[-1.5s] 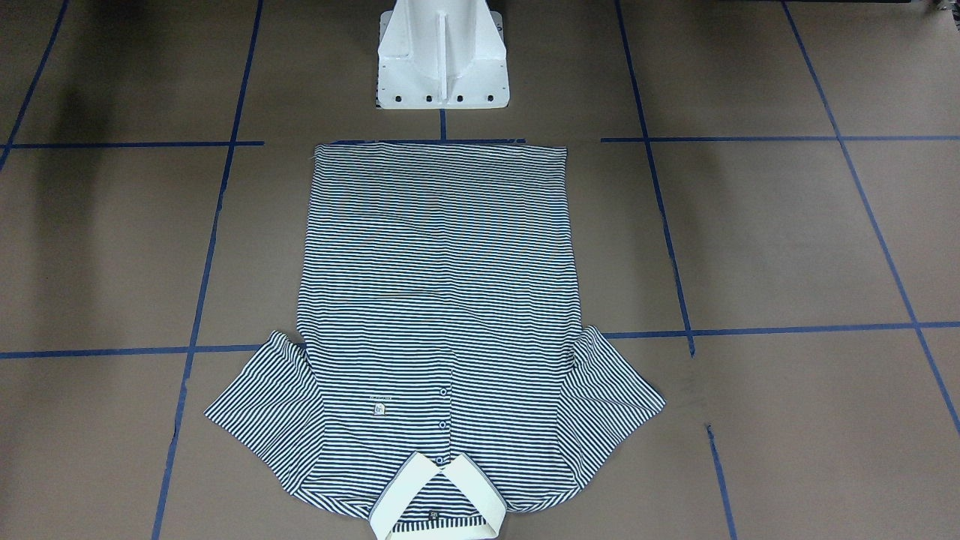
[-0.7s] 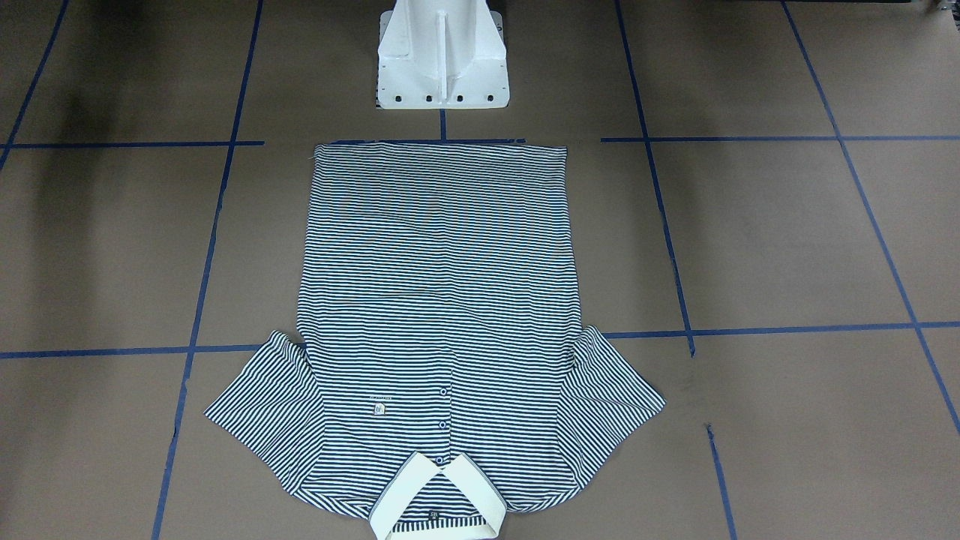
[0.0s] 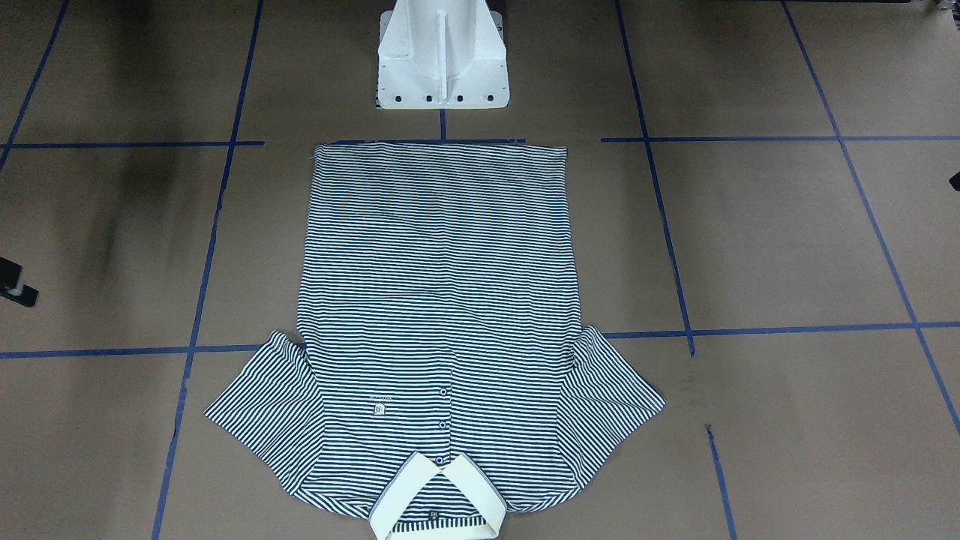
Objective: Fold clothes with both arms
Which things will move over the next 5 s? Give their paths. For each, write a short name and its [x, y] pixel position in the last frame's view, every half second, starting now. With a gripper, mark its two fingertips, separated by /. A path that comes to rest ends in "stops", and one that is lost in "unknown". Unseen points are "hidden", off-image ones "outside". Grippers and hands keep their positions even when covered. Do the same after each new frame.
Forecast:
robot's left gripper: outside/[956, 189] outside/[920, 157] [950, 174]/[899, 153] [941, 176]/[891, 155] [941, 178]/[891, 158] [938, 179]/[888, 158] [938, 179]/[887, 158] [931, 181]/[881, 160] [833, 245]/[779, 228] [680, 338]/[626, 336] [666, 392]/[618, 397]
robot's right gripper: [27, 300]/outside [152, 394]/[95, 388] [214, 420]/[169, 407] [226, 418]/[198, 409] [221, 418]/[217, 417] [246, 419]/[246, 419] [360, 409]/[359, 409] [376, 445]/[371, 443] [385, 430]/[349, 416] [332, 340]/[288, 331] [315, 317]/[272, 310]

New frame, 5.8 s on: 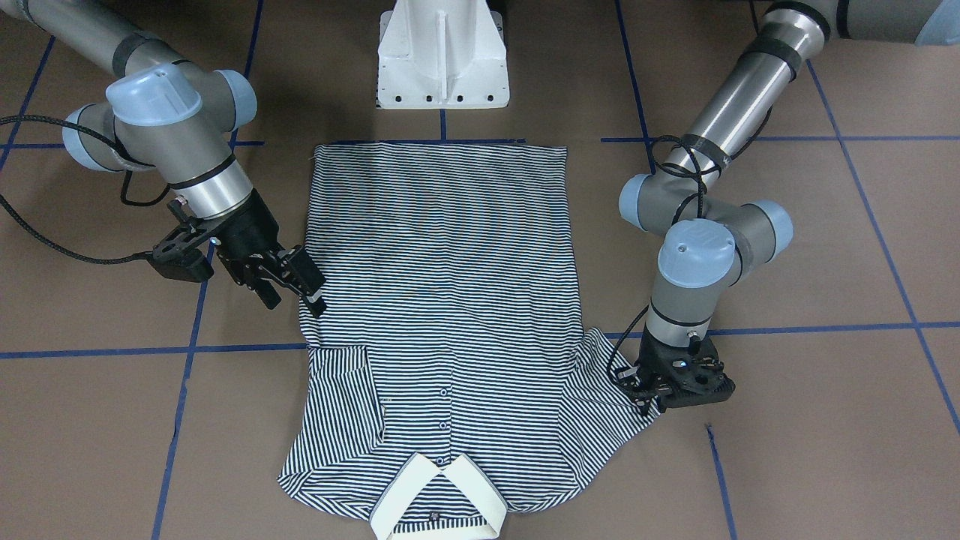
robot's left gripper: [661, 409]/[640, 412] [628, 410]/[626, 410] [541, 395]/[540, 395] [542, 410]/[539, 411] [535, 364]/[500, 367] [536, 265]/[498, 260] [559, 236]/[522, 229] [565, 238]/[529, 232] [566, 239]/[529, 233] [567, 240]/[530, 235] [575, 234]/[538, 230]
robot's right gripper: [321, 315]/[278, 309] [325, 314]/[282, 308] [329, 312]/[285, 306] [333, 309]/[289, 303] [348, 286]/[306, 281] [383, 186]/[342, 177] [358, 151]/[323, 138] [340, 153]/[313, 138] [336, 160]/[310, 145] [324, 156]/[320, 153] [329, 144]/[329, 143]

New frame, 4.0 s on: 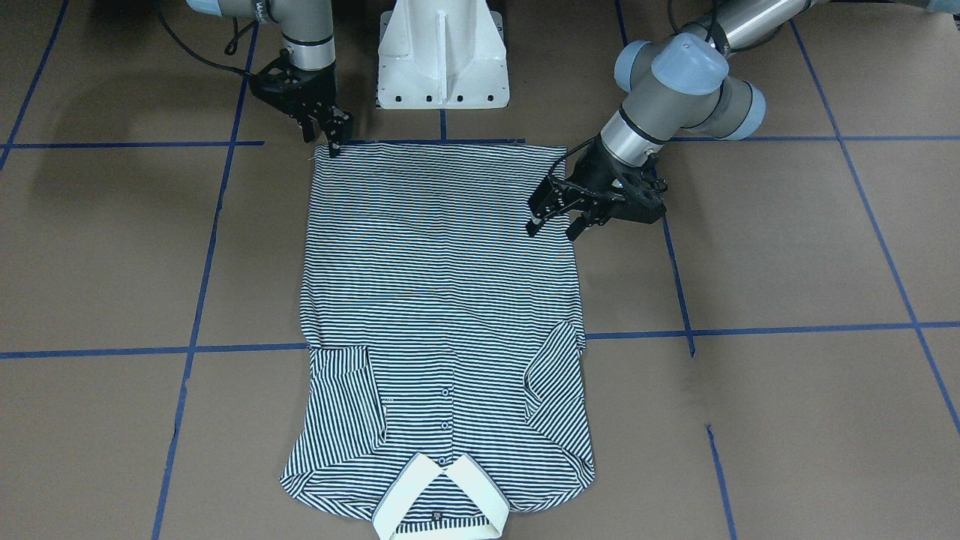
striped polo shirt: [439, 336] [439, 335] [439, 335] [439, 335] [439, 334] [439, 334] [439, 334] [437, 318] [434, 299] [437, 305] [441, 311]
robot's left gripper: [566, 239]/[529, 233] [567, 240]/[530, 235] [575, 232]/[539, 229] [567, 183]/[533, 186] [579, 162]/[547, 167] [573, 154]/[545, 158] [566, 154]/[548, 157] [549, 145]/[548, 145] [536, 97]/[536, 97] [536, 56]/[536, 56] [539, 157]/[538, 157]
robot's right gripper: [335, 160]/[310, 145] [323, 155]/[320, 154] [330, 143]/[329, 142] [332, 135]/[331, 135] [330, 137]/[329, 136] [330, 137]/[330, 137] [330, 137]/[330, 137] [328, 137]/[327, 137] [304, 106]/[303, 106] [287, 86]/[286, 86] [322, 172]/[321, 172]

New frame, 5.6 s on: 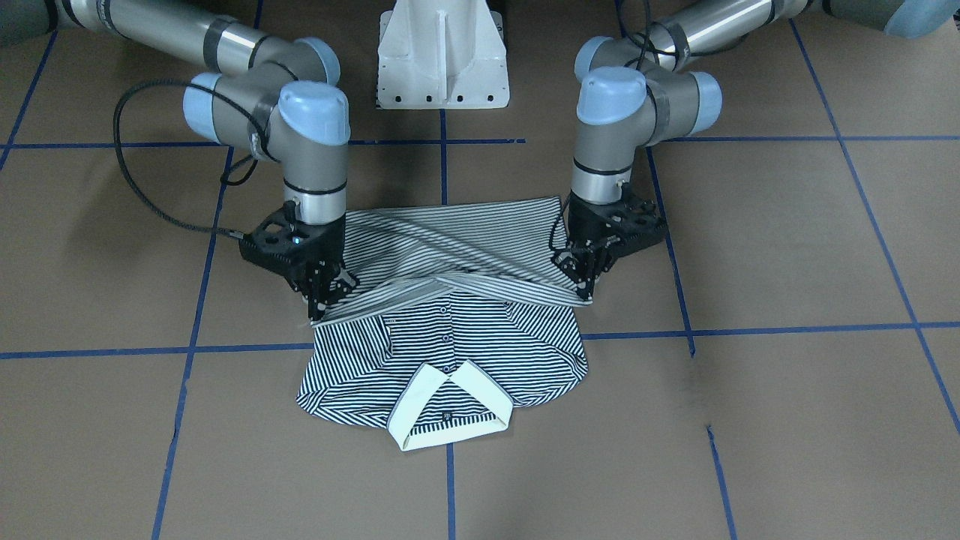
robot's left gripper: [583, 295]/[583, 296] [605, 344]/[604, 344] [598, 359]/[597, 359] [595, 362]/[594, 363] [586, 358]/[578, 360] [594, 341]/[580, 344] [598, 339]/[584, 342] stops
robot's right gripper: [318, 317]/[317, 317] [308, 376]/[307, 376] [301, 397]/[301, 397] [308, 412]/[307, 412] [310, 414]/[301, 409] [299, 364]/[281, 356] [306, 266]/[279, 256] [314, 258]/[286, 248] [314, 264]/[287, 254] [307, 264]/[292, 258] [301, 251]/[300, 251]

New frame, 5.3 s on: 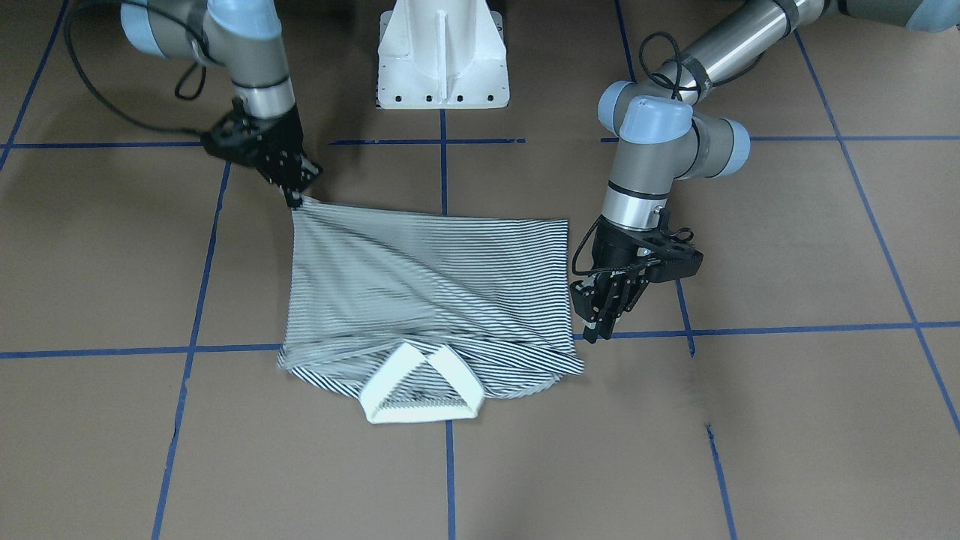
striped polo shirt: [429, 307] [389, 238] [374, 212] [374, 212] [374, 212] [374, 212] [392, 224] [411, 237] [429, 256] [447, 282] [454, 294]
robot's left gripper: [602, 339]/[588, 342] [582, 312]/[569, 315] [554, 241]/[538, 244] [531, 176]/[513, 181] [527, 177]/[509, 183] [522, 184]/[506, 190] [519, 196]/[519, 196] [548, 238]/[548, 238] [563, 341]/[562, 341] [567, 386]/[566, 386] [580, 385]/[566, 388]
robot's right gripper: [297, 208]/[296, 208] [301, 96]/[300, 96] [306, 110]/[280, 101] [304, 139]/[265, 124] [303, 153]/[264, 137] [301, 161]/[263, 144] [302, 165]/[264, 147] [307, 164]/[269, 147] [311, 162]/[273, 146] [320, 159]/[282, 144] [354, 155]/[316, 142]

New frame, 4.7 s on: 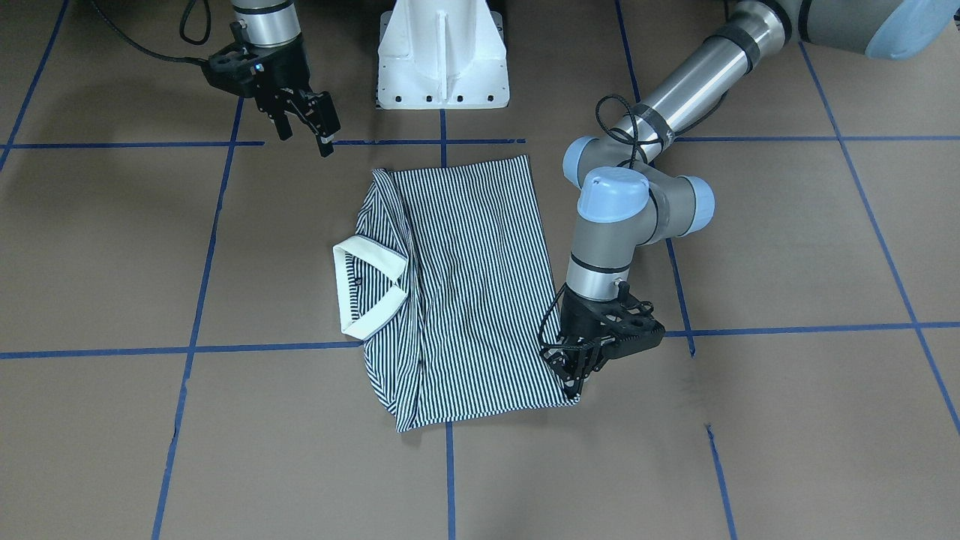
robot's left gripper: [570, 395]/[570, 395] [599, 361]/[582, 364] [611, 344]/[595, 347] [609, 342]/[592, 345] [608, 342]/[592, 345] [609, 343]/[593, 346] [610, 344]/[593, 347] [577, 293]/[561, 297] [538, 178]/[522, 182] [534, 153]/[518, 159] [534, 149]/[519, 155]
robot's right gripper: [328, 157]/[289, 143] [375, 158]/[337, 145] [402, 170]/[367, 156] [400, 188]/[369, 174] [393, 197]/[365, 183] [385, 198]/[369, 189] [380, 191]/[379, 191] [379, 176]/[378, 176] [380, 168]/[379, 167] stops

